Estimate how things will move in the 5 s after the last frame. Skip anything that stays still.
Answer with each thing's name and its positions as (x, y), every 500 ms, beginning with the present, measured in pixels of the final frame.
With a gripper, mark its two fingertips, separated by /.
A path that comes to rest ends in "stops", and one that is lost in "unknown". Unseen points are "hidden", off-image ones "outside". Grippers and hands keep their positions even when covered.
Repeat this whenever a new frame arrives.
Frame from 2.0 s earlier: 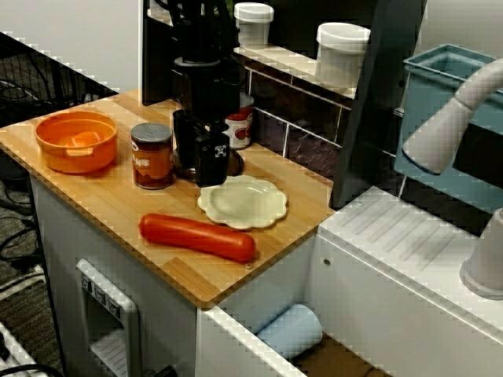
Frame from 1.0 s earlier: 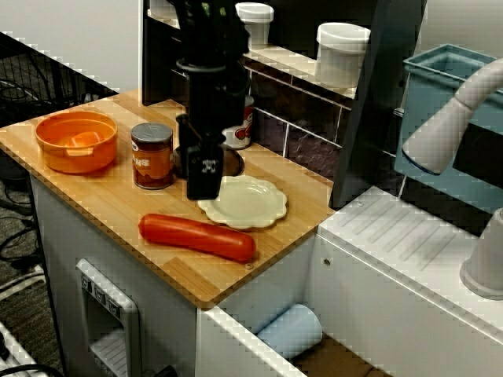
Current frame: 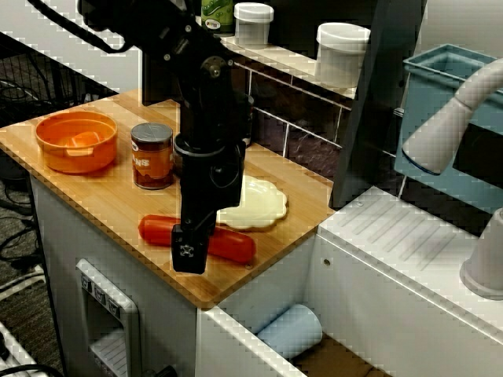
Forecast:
red toy sausage: (197, 239) (197, 237) (197, 237) (197, 237) (197, 237) (197, 238) (193, 240) (199, 214) (215, 189) (225, 194) (228, 200)
black robot gripper: (189, 270)/(200, 236) (183, 262)/(196, 229) (186, 254)/(199, 222) (194, 245)/(206, 214) (199, 247)/(210, 217) (201, 261)/(212, 231) (198, 260)/(205, 240) (204, 232)/(207, 217) (220, 206)/(219, 192) (226, 212)/(223, 196) (220, 219)/(219, 199)

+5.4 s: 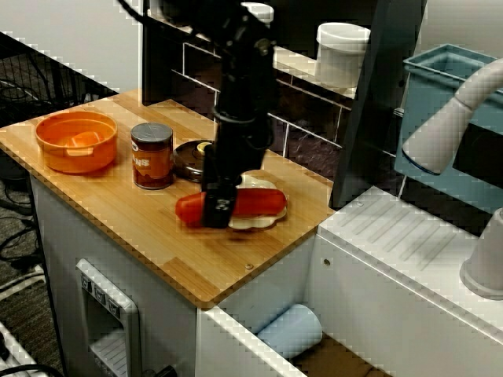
red toy sausage: (231, 205) (230, 200) (238, 188) (243, 186) (241, 188) (247, 181) stops
orange can of beans: (152, 156) (147, 155) (140, 152) (133, 151) stops
black robot gripper: (215, 225)/(216, 203) (187, 206)/(180, 188) (183, 191)/(167, 177) (176, 177)/(158, 166) (177, 159)/(155, 146) (189, 154)/(160, 137) (210, 157)/(182, 140) (209, 143)/(184, 124) (205, 139)/(181, 120) (208, 147)/(183, 127) (217, 161)/(191, 144)

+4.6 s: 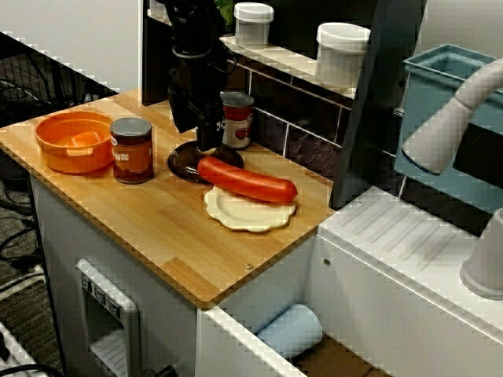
tinted pot lid with yellow knob: (206, 161) (206, 161) (206, 161) (206, 161) (206, 161) (205, 160) (193, 152) (183, 125) (167, 96) (139, 85) (114, 94)
black robot gripper: (209, 149)/(185, 130) (217, 161)/(191, 144) (217, 162)/(191, 145) (218, 163)/(192, 147) (215, 161)/(196, 149) (210, 157)/(196, 148) (196, 146)/(182, 140) (184, 120)/(171, 116) (168, 92)/(155, 89) (141, 79)/(127, 76) (114, 87)/(101, 84)

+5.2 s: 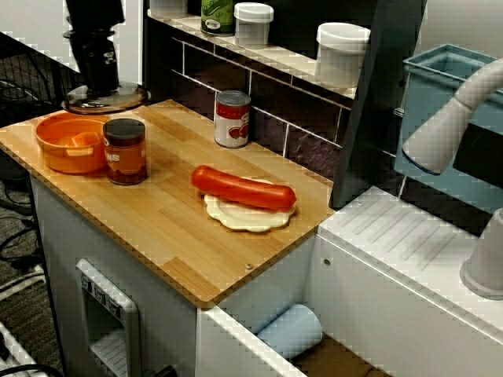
tinted pot lid with yellow knob: (106, 98) (83, 103) (65, 109) (64, 112) (66, 113) (67, 113) (69, 115) (72, 121) (74, 127) stops
black robot gripper: (105, 92)/(91, 89) (81, 97)/(68, 93) (62, 104)/(50, 99) (62, 108)/(50, 103) (64, 108)/(52, 103) (66, 109)/(54, 104) (70, 112)/(57, 106) (74, 118)/(62, 112) (79, 125)/(66, 118) (73, 119)/(57, 112) (67, 113)/(49, 106)

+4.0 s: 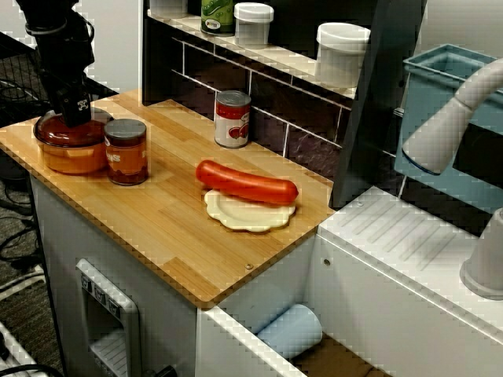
tinted pot lid with yellow knob: (74, 127) (74, 126) (73, 126) (73, 125) (73, 125) (73, 125) (73, 125) (75, 124) (82, 123) (90, 121) (97, 119)
orange pot: (76, 142) (76, 142) (76, 141) (76, 141) (75, 141) (75, 141) (75, 141) (77, 140) (84, 139) (92, 137) (99, 135)
black robot gripper: (79, 125)/(66, 118) (73, 119)/(57, 112) (67, 113)/(49, 106) (61, 106)/(40, 100) (48, 102)/(28, 98) (33, 114)/(13, 108) (28, 120)/(9, 114) (25, 129)/(6, 124) (37, 140)/(20, 134) (50, 152)/(35, 143) (63, 163)/(49, 153)

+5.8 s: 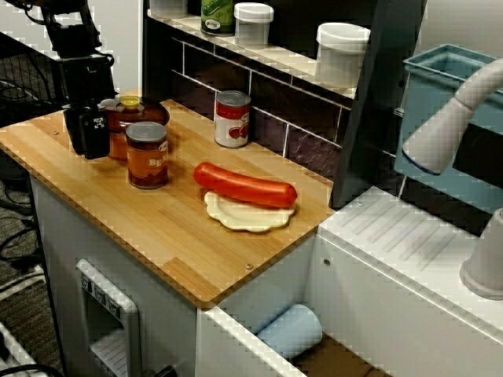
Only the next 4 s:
black robot gripper: (97, 156)/(83, 152) (79, 152)/(62, 147) (67, 134)/(42, 127) (69, 122)/(39, 114) (73, 110)/(41, 101) (78, 109)/(46, 101) (82, 107)/(51, 102) (86, 106)/(56, 102) (93, 103)/(62, 100)

